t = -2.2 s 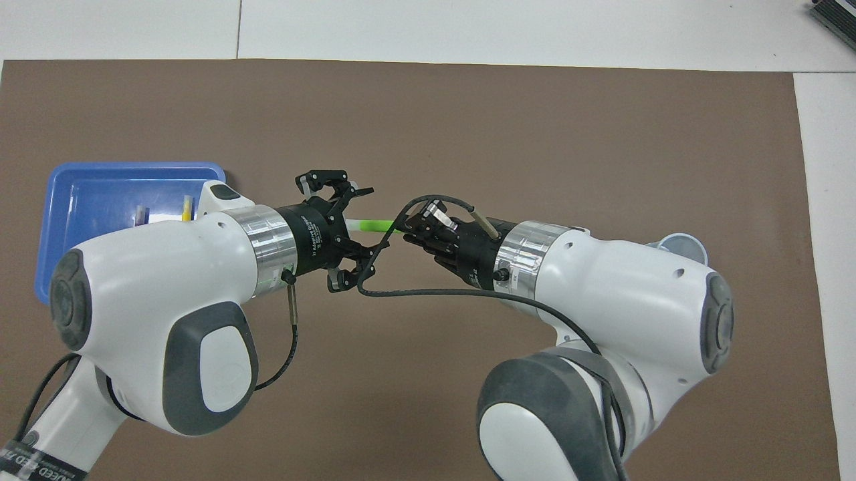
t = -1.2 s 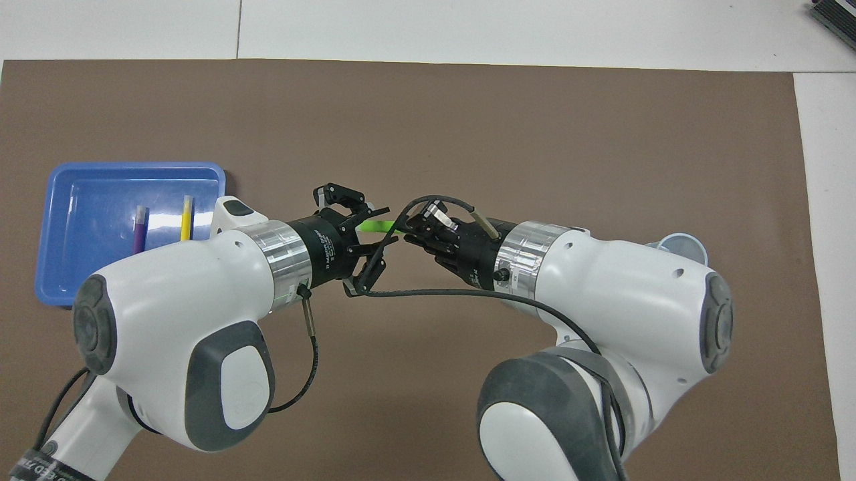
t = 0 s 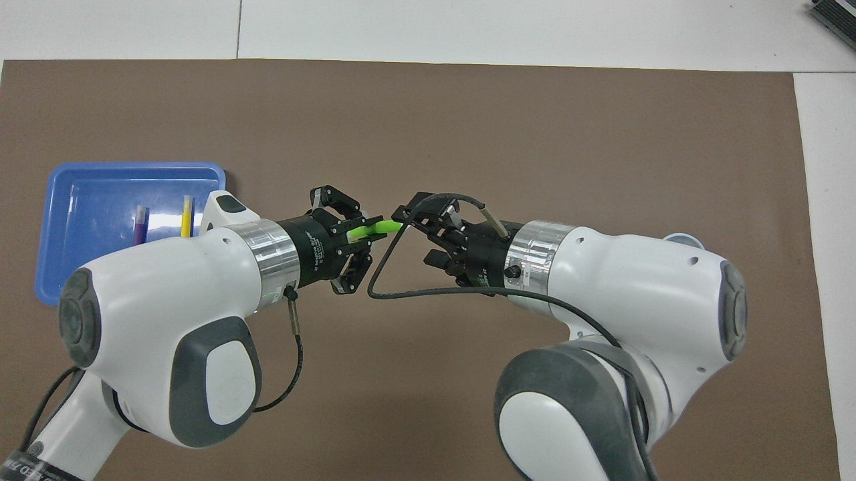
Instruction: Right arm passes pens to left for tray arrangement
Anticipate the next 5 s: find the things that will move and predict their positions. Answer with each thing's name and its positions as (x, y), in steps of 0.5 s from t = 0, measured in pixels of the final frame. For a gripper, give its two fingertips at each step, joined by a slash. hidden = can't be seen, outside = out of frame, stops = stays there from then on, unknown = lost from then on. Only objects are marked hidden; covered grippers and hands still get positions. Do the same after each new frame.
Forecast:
green pen: (366, 231) (305, 245) (213, 256) (145, 269) (105, 272) (91, 265) (90, 255) (86, 251) (90, 244) stops
robot's left gripper: (377, 217)/(380, 230) (314, 233)/(312, 246) (224, 251)/(218, 260) (152, 268)/(143, 274) (116, 275)/(106, 278) (92, 268)/(82, 270) (99, 256)/(90, 257) (92, 255)/(83, 255) (91, 245)/(81, 245) (98, 238)/(69, 239) (96, 232)/(61, 233)
robot's right gripper: (426, 253)/(398, 216) (537, 266)/(487, 246) (603, 273)/(545, 271) (668, 254)/(610, 271) (681, 242)/(622, 259) (672, 247)/(615, 265) (679, 244)/(622, 261) stops

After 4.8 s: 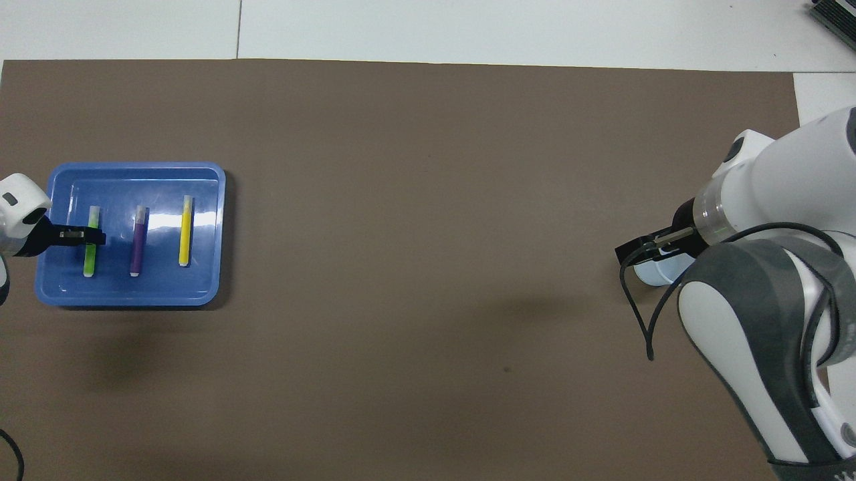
robot's left gripper: (98, 237)/(68, 238) (86, 214)/(45, 215) (75, 178)/(20, 184) (104, 159)/(41, 168) (91, 151)/(19, 160) (102, 167)/(26, 173) (96, 180)/(24, 191) stops

